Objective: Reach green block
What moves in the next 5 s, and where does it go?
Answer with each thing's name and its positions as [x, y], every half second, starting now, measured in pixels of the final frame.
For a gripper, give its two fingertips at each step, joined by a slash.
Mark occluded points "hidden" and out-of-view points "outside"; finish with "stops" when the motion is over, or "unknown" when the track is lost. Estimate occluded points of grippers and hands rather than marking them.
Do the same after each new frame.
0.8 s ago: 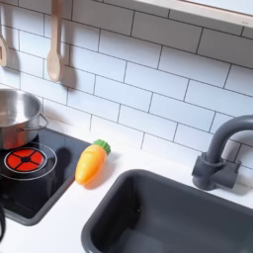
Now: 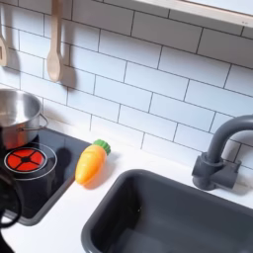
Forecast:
black robot gripper: outside outside outside [7, 208]/[0, 205] [5, 187]/[0, 185] outside outside outside [1, 174]/[0, 172] [1, 178]/[0, 177] [2, 183]/[0, 181]

